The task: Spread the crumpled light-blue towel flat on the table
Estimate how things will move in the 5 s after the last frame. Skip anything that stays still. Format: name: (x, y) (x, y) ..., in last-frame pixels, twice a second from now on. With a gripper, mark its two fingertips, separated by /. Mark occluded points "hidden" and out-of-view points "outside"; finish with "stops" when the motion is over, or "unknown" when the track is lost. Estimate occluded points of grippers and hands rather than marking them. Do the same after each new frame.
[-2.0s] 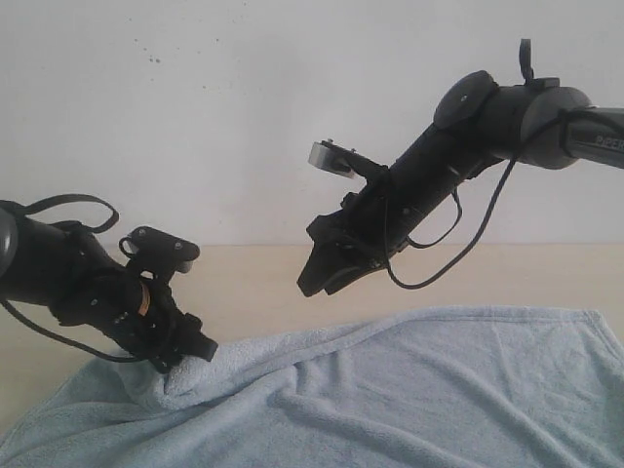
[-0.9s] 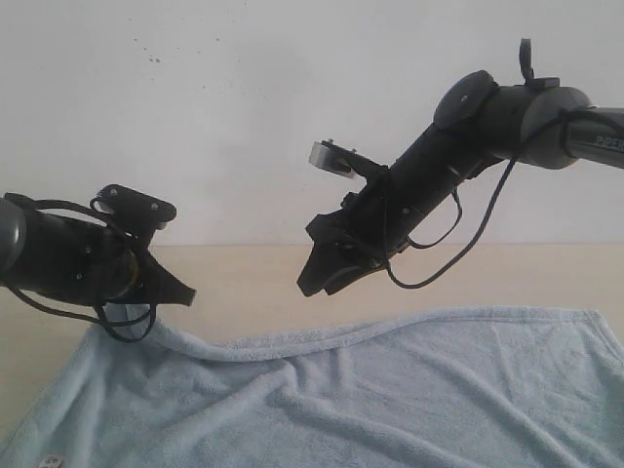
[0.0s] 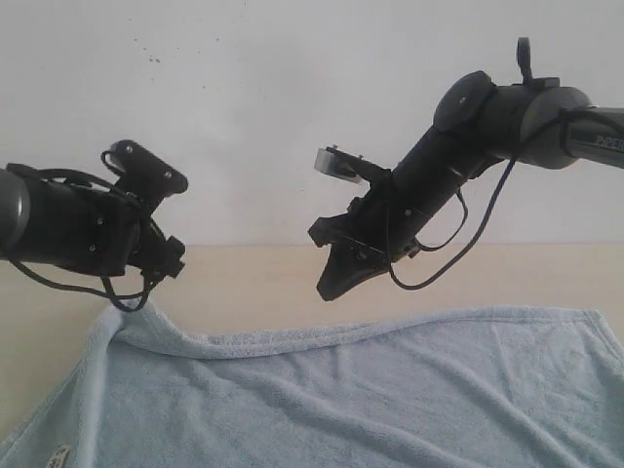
light-blue towel: (335, 395) (335, 395) (335, 395) (335, 395) (334, 395) (329, 398) (326, 402) (322, 401) (313, 397) stops
robot's left gripper: (90, 210)/(157, 255) (84, 326)/(87, 328) outside outside outside outside outside (152, 399)/(154, 402) (212, 351)/(214, 353) (166, 309)/(169, 310) (91, 293)/(95, 294)
robot's right gripper: (322, 293)/(323, 293) (476, 313)/(476, 313) (570, 436)/(570, 436) (594, 424)/(594, 423) (583, 411)/(583, 411) (582, 410)/(583, 410) (590, 402)/(591, 402) (539, 364)/(539, 364) (442, 367)/(442, 367) (440, 376)/(440, 376) (453, 355)/(454, 355)

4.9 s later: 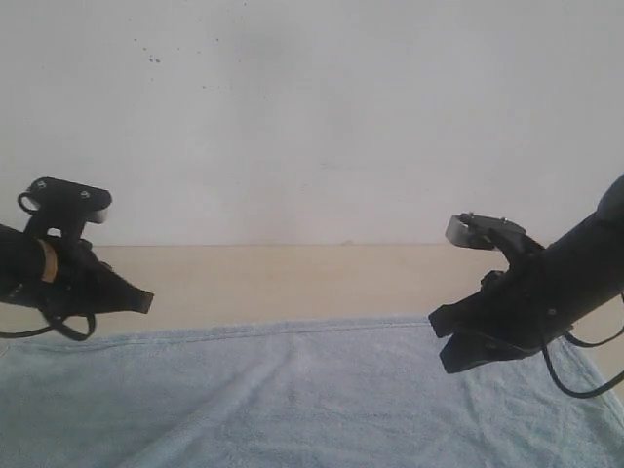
robot's left gripper: (109, 293)/(112, 294) (24, 363)/(28, 364) (48, 349)/(51, 350) (59, 345)/(61, 346) (15, 249)/(18, 249) outside outside outside outside outside outside
robot's right gripper: (443, 366)/(443, 366) (487, 362)/(487, 362) (507, 343)/(508, 343) (508, 340)/(509, 340) (515, 292)/(515, 292) outside outside outside outside outside outside

